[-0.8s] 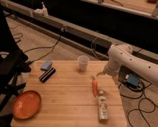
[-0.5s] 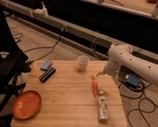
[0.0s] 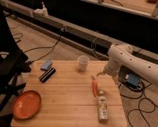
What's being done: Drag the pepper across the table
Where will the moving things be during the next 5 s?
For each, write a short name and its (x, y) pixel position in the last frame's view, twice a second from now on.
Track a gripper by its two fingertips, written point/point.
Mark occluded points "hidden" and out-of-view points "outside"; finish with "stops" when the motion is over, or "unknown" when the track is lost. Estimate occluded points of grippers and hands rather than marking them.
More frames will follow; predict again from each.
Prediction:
orange-red pepper: (95, 87) (95, 87) (95, 87) (95, 87) (95, 87) (95, 87) (94, 87) (94, 87) (90, 87) (85, 89) (79, 90)
robot's right gripper: (100, 77)/(117, 84) (100, 77)/(117, 84) (100, 77)/(117, 84) (100, 76)/(117, 82) (93, 79)/(109, 81) (87, 82)/(102, 84) (90, 83)/(101, 85) (94, 84)/(96, 84) (91, 84)/(92, 84) (85, 85)/(86, 85) (79, 86)/(80, 86)

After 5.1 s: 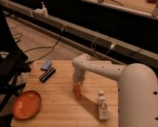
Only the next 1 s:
orange-red pepper: (78, 91) (71, 93) (64, 96)
robot's right gripper: (78, 86)/(79, 86) (70, 89)/(71, 89) (63, 91)/(64, 91)

